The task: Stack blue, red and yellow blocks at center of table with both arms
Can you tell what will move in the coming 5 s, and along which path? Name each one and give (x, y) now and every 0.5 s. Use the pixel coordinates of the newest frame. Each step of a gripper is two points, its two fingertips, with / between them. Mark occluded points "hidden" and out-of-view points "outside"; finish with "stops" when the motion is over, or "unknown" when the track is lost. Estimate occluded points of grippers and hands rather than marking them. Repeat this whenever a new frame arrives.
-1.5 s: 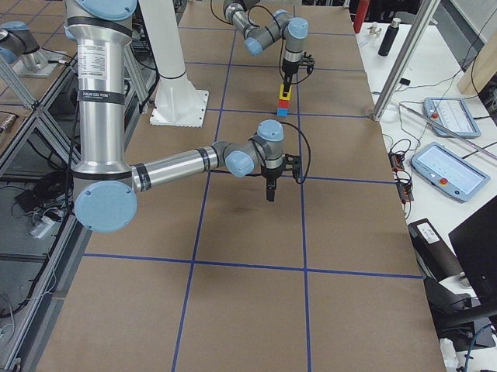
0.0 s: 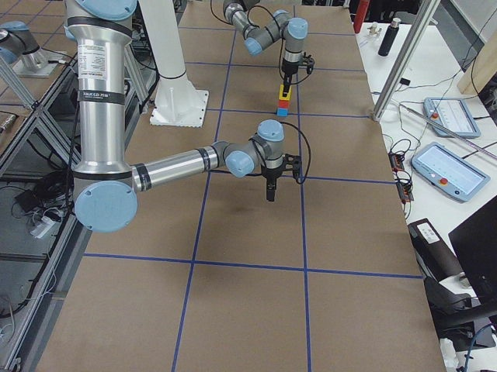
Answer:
robot's left gripper: (285, 89)/(284, 96) (285, 90)/(284, 96) (285, 90)/(284, 96) (285, 87)/(284, 97) (285, 83)/(283, 94) (283, 57)/(280, 66) (285, 26)/(281, 35) (289, 7)/(285, 14) outside/(287, 7) outside/(283, 4) outside
robot's right gripper: (273, 182)/(271, 200) (273, 182)/(271, 200) (273, 182)/(271, 200) (273, 182)/(272, 200) (273, 182)/(272, 200) (275, 186)/(274, 204) (279, 193)/(278, 214) (286, 195)/(285, 218) (288, 201)/(288, 225) (283, 206)/(283, 231) (278, 207)/(279, 232)

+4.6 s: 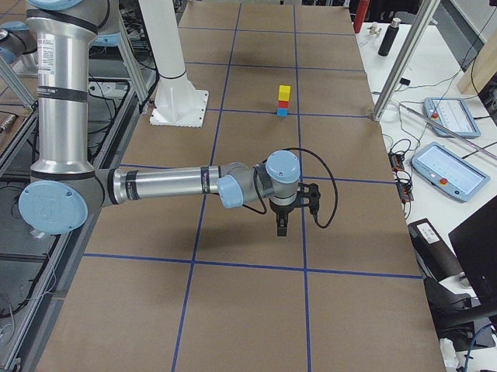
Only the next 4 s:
robot's right gripper: (282, 207)/(282, 231) (278, 207)/(279, 231) (277, 208)/(278, 232) (270, 211)/(270, 235) (263, 219)/(263, 244) stops

